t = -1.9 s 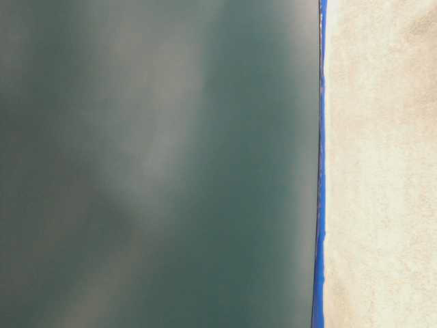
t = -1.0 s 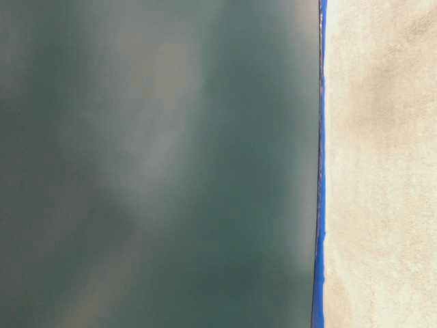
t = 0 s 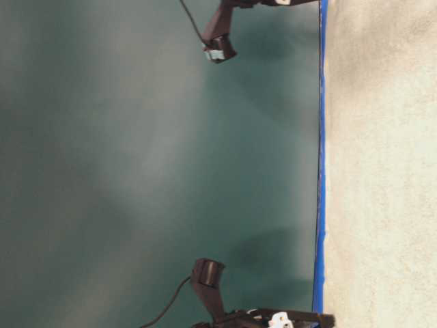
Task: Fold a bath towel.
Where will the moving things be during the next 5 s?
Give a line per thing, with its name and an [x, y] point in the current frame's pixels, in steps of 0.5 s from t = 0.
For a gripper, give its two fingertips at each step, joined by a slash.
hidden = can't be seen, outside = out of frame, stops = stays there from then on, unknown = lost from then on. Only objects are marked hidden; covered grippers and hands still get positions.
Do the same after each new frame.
cream bath towel: [382, 164] [382, 164] [382, 164] [373, 164] [381, 166] [407, 164] [421, 178] [433, 178] stops
left gripper: [335, 320]/[326, 324] [338, 317]/[328, 318] [335, 312]/[332, 314] [306, 321]/[303, 322] outside outside outside outside outside outside outside

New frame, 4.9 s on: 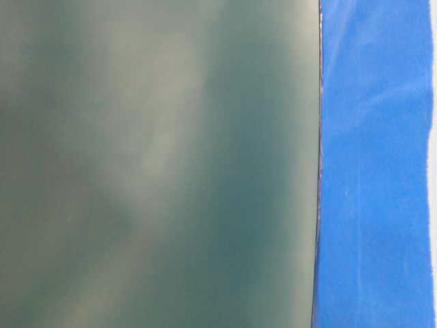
cream bath towel: [434, 178] [434, 178] [433, 178] [413, 171] [328, 165] [262, 167] [233, 171] [218, 164] [284, 158] [350, 151] [382, 144]
right gripper: outside outside outside outside outside outside outside outside outside [289, 88]/[287, 83] [288, 50]/[285, 47]

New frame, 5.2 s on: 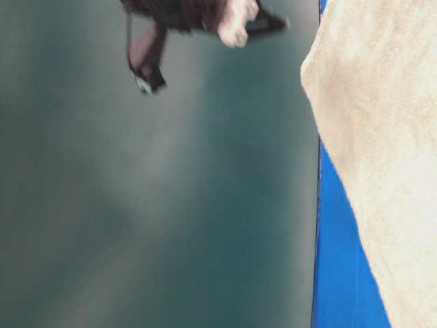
cream bath towel: [386, 140] [386, 140] [386, 140] [386, 140] [385, 139] [384, 141] [393, 169] [395, 174] [393, 176] stops
right gripper: [287, 25]/[284, 23] outside outside outside outside [325, 38]/[322, 34] [417, 131]/[412, 126] [436, 159]/[434, 150] [417, 163]/[412, 155] [390, 166]/[383, 159] [390, 129]/[383, 123]

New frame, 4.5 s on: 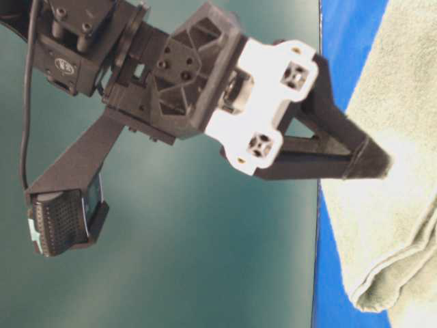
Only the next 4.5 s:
cream bath towel: [392, 178] [392, 178] [392, 178] [390, 177] [384, 176] [379, 175] [376, 175] [377, 176] stops
right gripper: [390, 166]/[382, 159] [390, 128]/[383, 122] [390, 90]/[384, 85] [390, 67]/[384, 62] outside outside outside outside outside outside

